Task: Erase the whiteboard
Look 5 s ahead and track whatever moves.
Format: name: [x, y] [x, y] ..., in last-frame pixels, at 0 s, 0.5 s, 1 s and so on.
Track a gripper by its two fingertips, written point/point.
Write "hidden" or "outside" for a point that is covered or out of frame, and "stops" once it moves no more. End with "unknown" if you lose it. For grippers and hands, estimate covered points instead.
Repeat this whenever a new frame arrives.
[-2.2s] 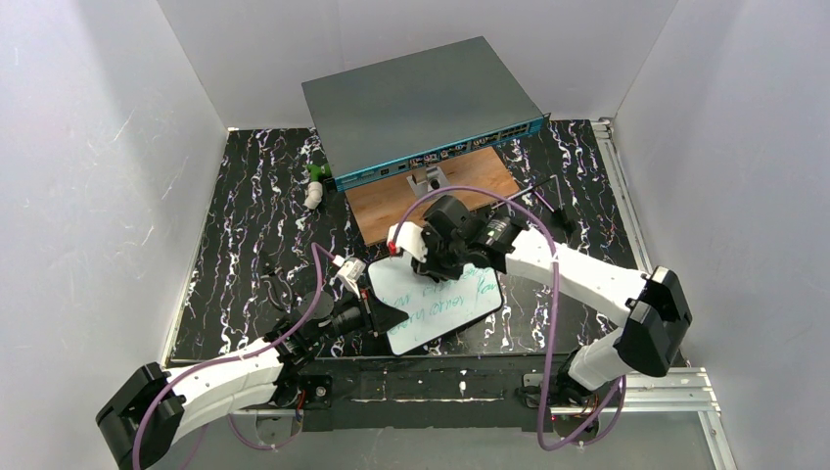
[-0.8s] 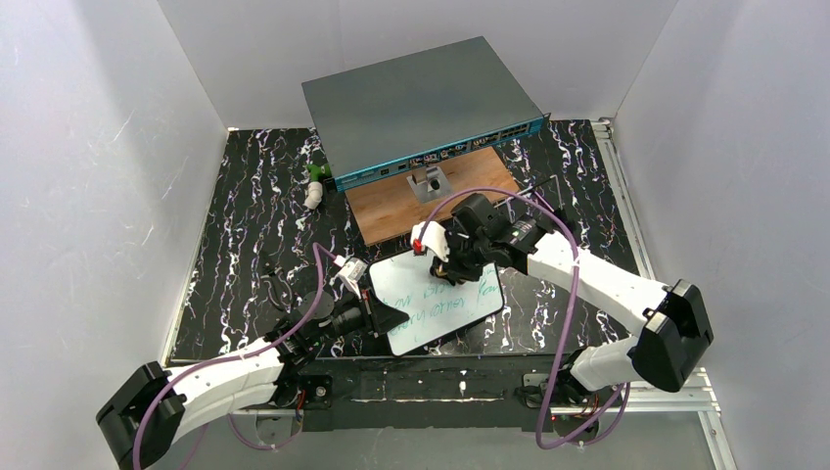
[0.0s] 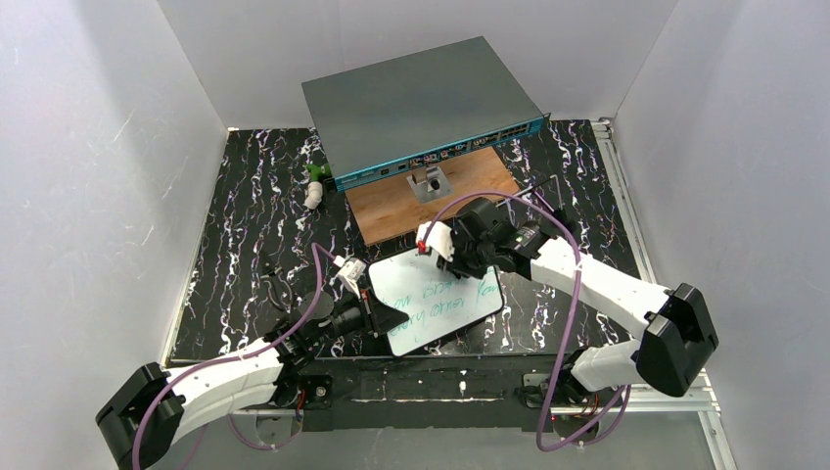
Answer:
yellow and black eraser: [455, 269] [456, 259] [453, 257] [443, 277] [446, 278] [454, 276] [460, 261] [453, 263] [457, 281] [459, 288] [465, 275]
robot's right gripper: [456, 269]/[457, 263] [458, 258]/[460, 253] [455, 278]/[456, 272] [455, 259]/[456, 254] [445, 273]/[445, 267] [456, 282]/[456, 277] [458, 256]/[459, 251] [457, 284]/[457, 279] [463, 270]/[464, 265] [462, 285]/[462, 280] [462, 289]/[462, 284]

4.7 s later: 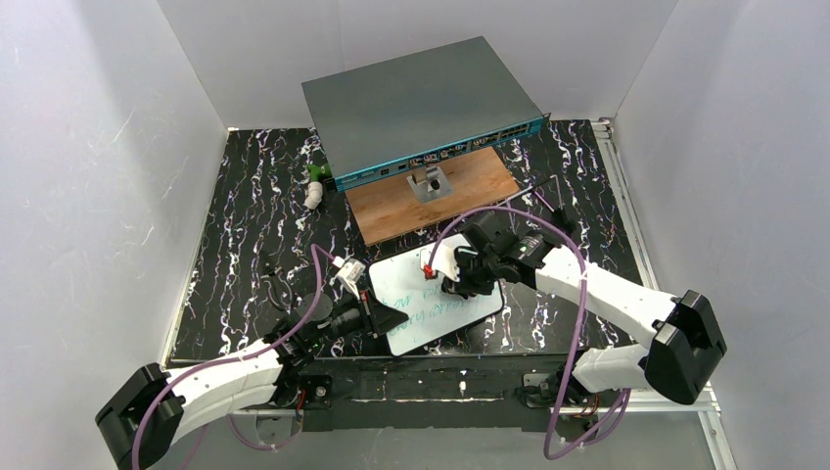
yellow and black eraser: [459, 288] [469, 265] [465, 269] [465, 259] [463, 261] [461, 263] [464, 262] [467, 260] [465, 252] stops
robot's right gripper: [462, 289]/[462, 283] [469, 264]/[470, 259] [461, 283]/[461, 278] [469, 257]/[471, 252] [463, 258]/[464, 253] [468, 259]/[469, 254] [468, 268]/[469, 263] [478, 255]/[480, 250] [461, 252]/[463, 247] [468, 254]/[470, 249] [472, 246]/[474, 241]

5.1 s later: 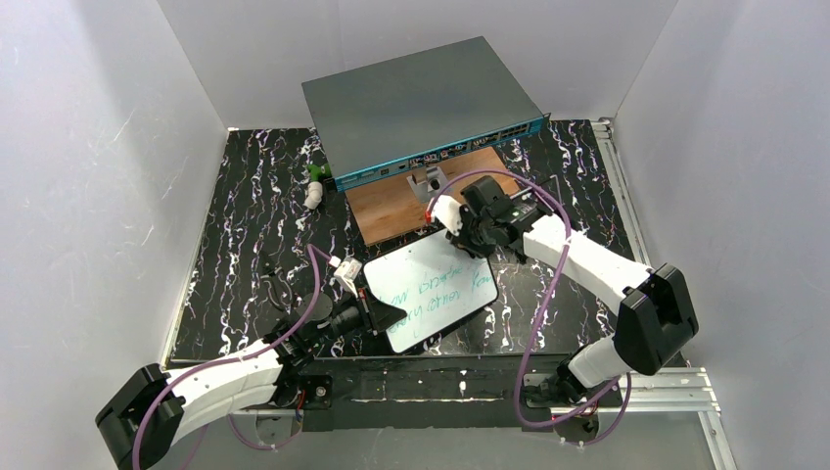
yellow and black eraser: [467, 245] [467, 255] [475, 237] [472, 258] [480, 243] [467, 263] [435, 267] [407, 269] [455, 247] [473, 238] [468, 240]
robot's right gripper: [472, 248]/[474, 243] [471, 257]/[472, 252] [480, 235]/[483, 230] [473, 265]/[475, 260] [488, 245]/[490, 240] [482, 254]/[484, 249] [477, 243]/[479, 238] [457, 264]/[459, 260] [400, 269]/[401, 263] [477, 240]/[480, 236] [471, 241]/[473, 237]

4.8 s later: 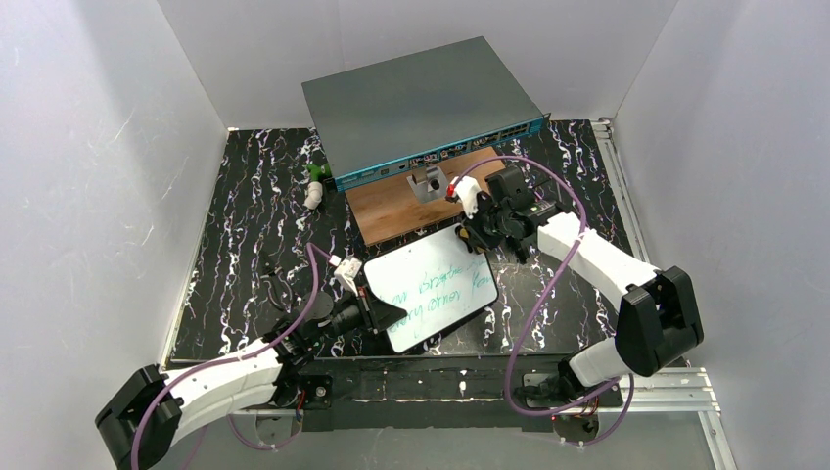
yellow and black eraser: [468, 240] [468, 241] [468, 242] [468, 243] [459, 248] [448, 254] [440, 254] [447, 247] [467, 245] [476, 240] [474, 241]
robot's right gripper: [470, 242]/[472, 238] [404, 270]/[405, 265] [410, 253]/[411, 248] [471, 242]/[474, 238] [440, 277]/[441, 272] [465, 244]/[467, 239] [418, 269]/[418, 263] [463, 241]/[465, 236] [452, 266]/[454, 261] [480, 245]/[482, 240] [444, 264]/[445, 259]

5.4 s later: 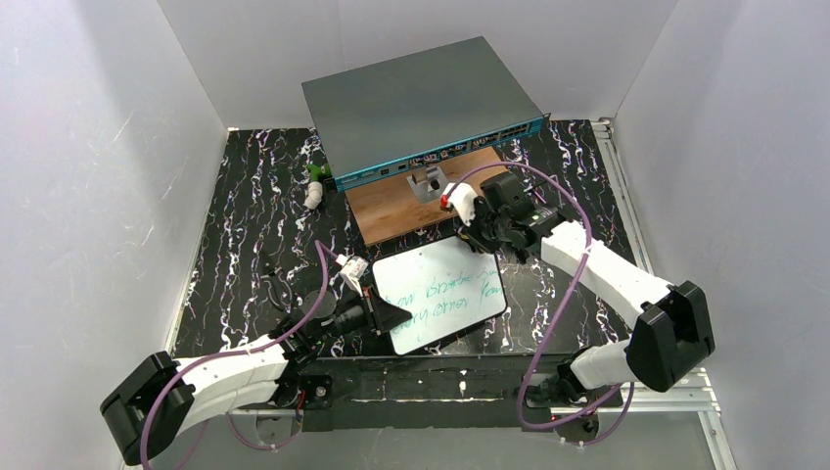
whiteboard with green writing: [440, 293] [440, 293] [440, 293] [438, 292] [438, 292] [437, 292] [428, 286] [415, 278] [414, 276] [426, 277] [444, 279]
yellow and black eraser: [472, 241] [425, 266] [471, 264] [461, 267] [429, 274] [432, 281] [471, 291] [489, 316] stops
robot's left gripper: [412, 315]/[412, 315] [412, 315]/[412, 315] [411, 314]/[412, 314] [411, 313]/[411, 313] [412, 311]/[412, 311] [410, 312]/[410, 312] [392, 301]/[392, 302] [391, 306]/[391, 306] [389, 304]/[389, 304] [390, 305]/[390, 305] [398, 303]/[398, 303]
robot's right gripper: [472, 242]/[475, 237] [427, 269]/[428, 264] [475, 264]/[477, 259] [455, 271]/[456, 266] [419, 272]/[419, 267] [453, 262]/[455, 258] [488, 313]/[488, 308] [492, 314]/[493, 310] [490, 323]/[492, 309] [488, 325]/[490, 305] [500, 303]/[503, 274]

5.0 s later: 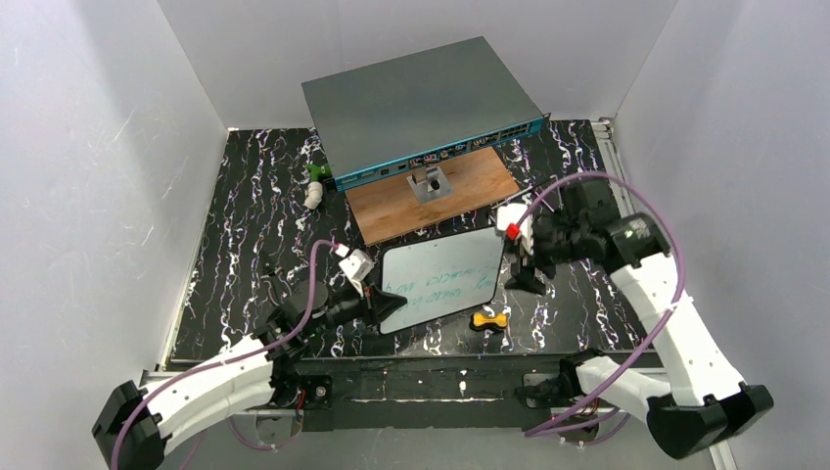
whiteboard with green writing: [442, 279] [452, 278] [458, 277] [464, 277] [471, 272] [482, 259] [491, 256] [494, 261] stops
robot's left gripper: [407, 299]/[407, 299] [417, 288]/[417, 288] [421, 284]/[421, 284] [424, 286]/[424, 286] [415, 259]/[427, 275] [379, 248]/[403, 269] [447, 309]/[454, 342] [488, 314]/[484, 343] [497, 320]/[495, 337] [494, 325]/[494, 328] [477, 327]/[477, 331]
robot's right gripper: [503, 285]/[504, 252] [483, 248]/[481, 218] [480, 250]/[478, 231] [484, 255]/[484, 254] [487, 254]/[487, 253] [497, 242]/[497, 241] [500, 246]/[500, 245] stops

